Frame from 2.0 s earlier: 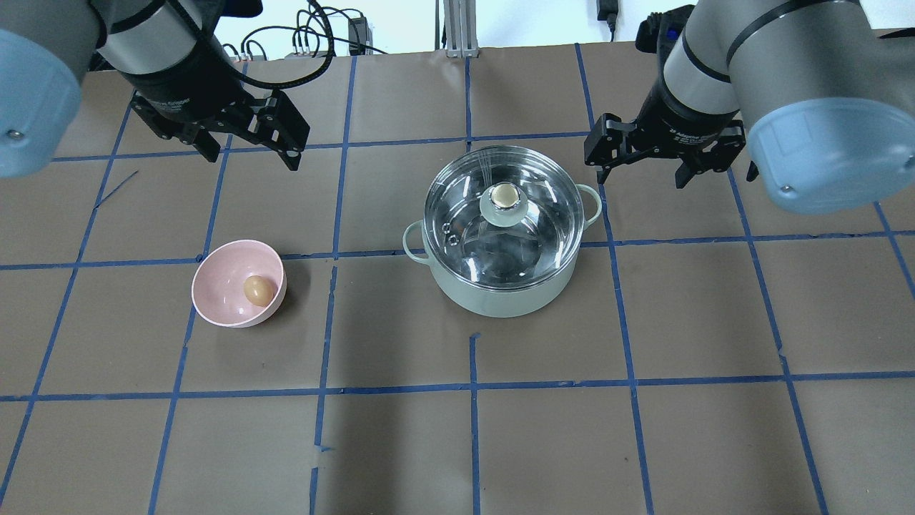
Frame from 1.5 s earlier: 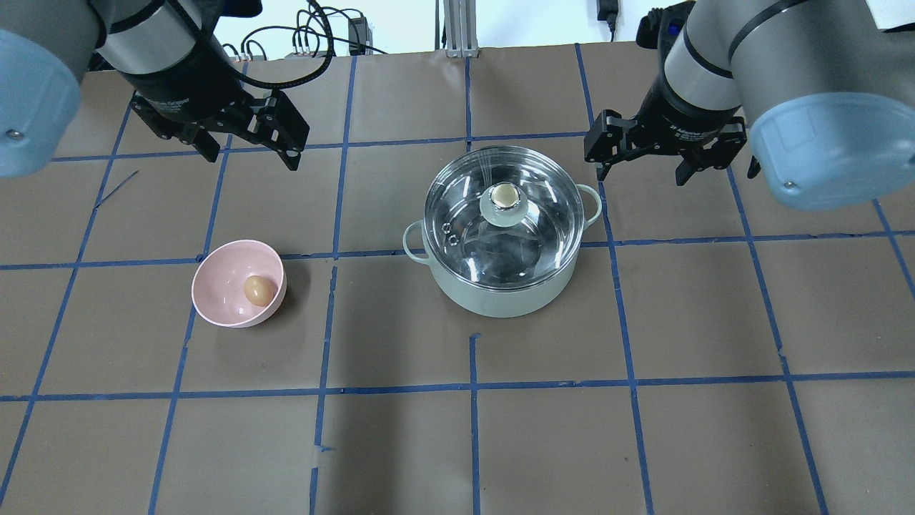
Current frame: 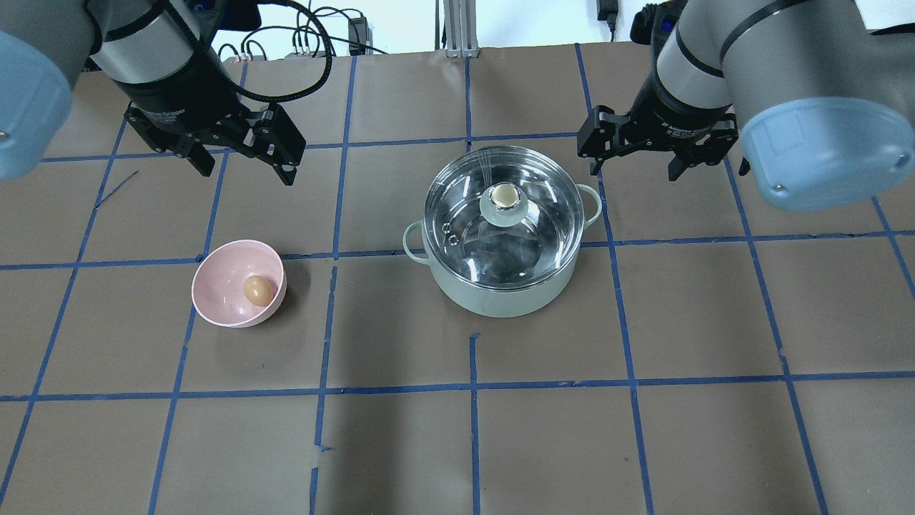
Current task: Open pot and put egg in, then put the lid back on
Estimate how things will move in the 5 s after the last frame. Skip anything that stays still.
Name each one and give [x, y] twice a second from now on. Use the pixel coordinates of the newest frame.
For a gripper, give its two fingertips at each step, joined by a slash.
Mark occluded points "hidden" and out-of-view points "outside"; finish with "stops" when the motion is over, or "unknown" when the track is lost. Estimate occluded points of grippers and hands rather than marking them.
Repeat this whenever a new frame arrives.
glass pot lid with knob: [503, 216] [503, 216] [503, 216] [503, 216] [503, 216] [505, 217] [509, 215] [520, 206] [547, 191] [559, 185] [568, 182]
robot's left gripper: [215, 172]/[290, 179] [214, 172]/[288, 179] [212, 171]/[286, 178] [211, 170]/[286, 177] [212, 170]/[286, 176] [208, 170]/[282, 176] [187, 185]/[254, 192] [199, 228]/[256, 236] [208, 259]/[261, 267] [207, 280]/[255, 291] [211, 288]/[254, 304]
robot's right gripper: [595, 169]/[667, 175] [521, 154]/[588, 160] [477, 162]/[539, 168] [477, 177]/[537, 181] [481, 187]/[537, 191] [489, 191]/[528, 194] [495, 192]/[526, 194] [506, 171]/[538, 173] [536, 152]/[569, 155] [545, 151]/[578, 154] [546, 150]/[580, 153]

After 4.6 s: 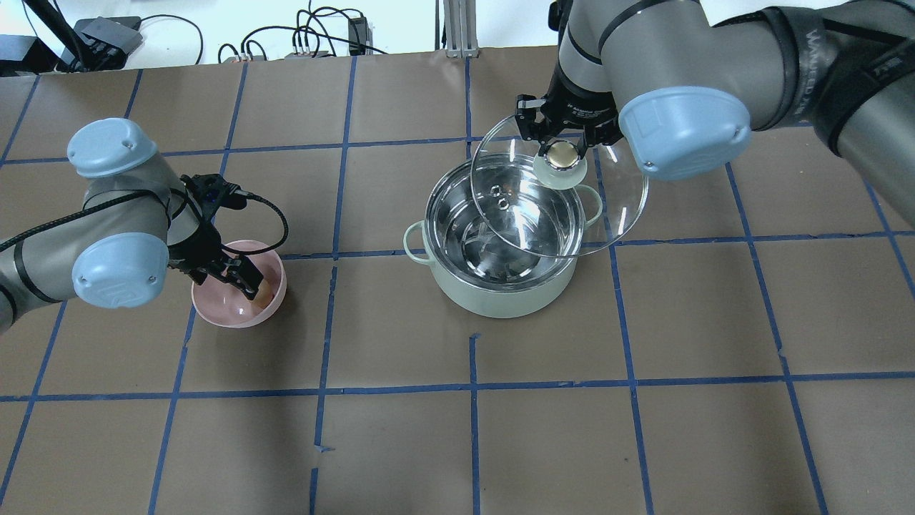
glass pot lid with knob: [559, 185] [574, 180] [603, 171] [641, 168] [677, 173] [680, 176] stops
robot's left gripper: [207, 282]/[253, 295] [212, 288]/[255, 305] [210, 290]/[251, 310] [212, 290]/[252, 311] [214, 287]/[255, 308] [226, 268]/[264, 290] [233, 265]/[269, 289] [239, 266]/[273, 289] [239, 268]/[272, 291] stops
robot's right gripper: [545, 151]/[578, 154] [548, 149]/[582, 152] [591, 137]/[625, 141] [630, 135]/[665, 139] [666, 139]/[702, 142] [668, 143]/[704, 146] stops

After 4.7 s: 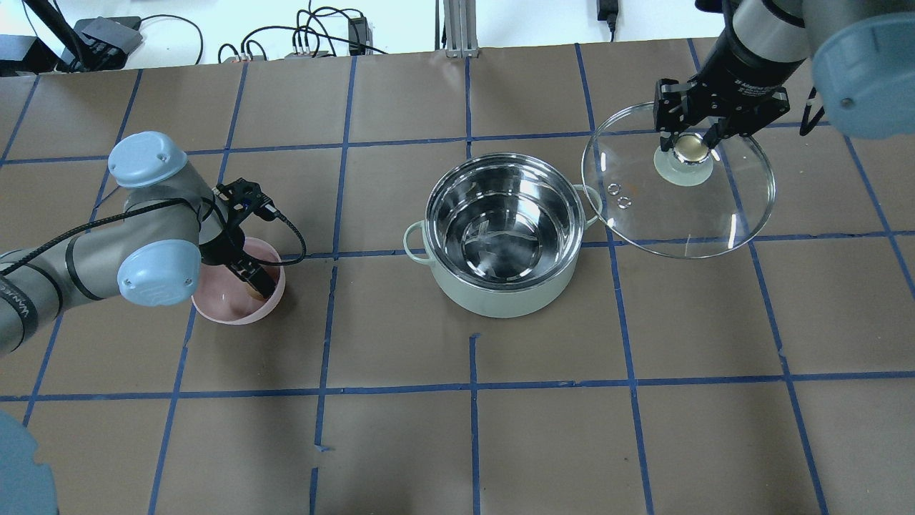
brown egg: [257, 285] [258, 276] [260, 273] [260, 274] [261, 277] [262, 278] [260, 273] [260, 272] [257, 263] [244, 245] [253, 220]
robot's left gripper: [237, 268]/[268, 295] [242, 273]/[267, 297] [246, 279]/[265, 296] [249, 282]/[264, 297] [247, 283]/[266, 300] [248, 282]/[268, 300] [251, 283]/[269, 299] [253, 284]/[268, 297] [251, 277]/[266, 291] [237, 246]/[253, 260] [239, 222]/[258, 235]

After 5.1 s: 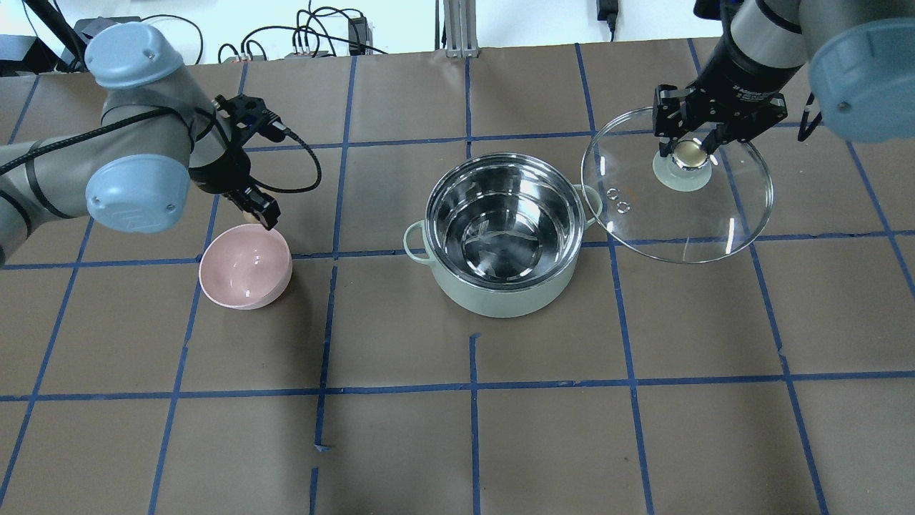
glass pot lid with knob: [678, 185] [694, 181] [705, 180] [714, 180] [723, 180] [714, 182] [662, 192] [581, 205] [520, 215] [514, 218] [509, 220]
brown egg: [257, 213] [393, 186] [453, 187] [473, 203] [494, 219] [485, 210] [485, 202] stops
robot's left gripper: [254, 212]/[274, 225] [373, 173]/[399, 185] [480, 194]/[502, 209] [485, 222]/[503, 238] [480, 211]/[509, 236] [436, 189]/[479, 220] [298, 163]/[362, 187] [211, 176]/[286, 186] [214, 169]/[288, 177] stops
robot's right gripper: [666, 152]/[702, 155] [675, 150]/[711, 153] [705, 146]/[741, 150] [715, 145]/[751, 149] [714, 147]/[750, 151] [708, 149]/[744, 153] [653, 160]/[688, 165] [566, 170]/[599, 177] [509, 184]/[541, 191] [497, 192]/[528, 199] [494, 192]/[525, 198]

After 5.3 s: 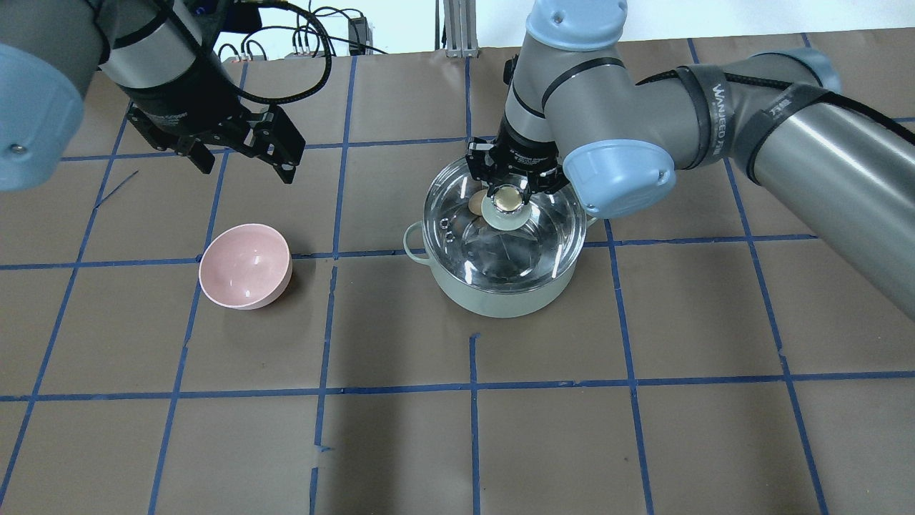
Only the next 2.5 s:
robot's right gripper: [494, 193]/[524, 199] [493, 191]/[524, 198] [493, 191]/[523, 198] [490, 189]/[526, 197] [499, 169]/[546, 178] [574, 120]/[636, 132]

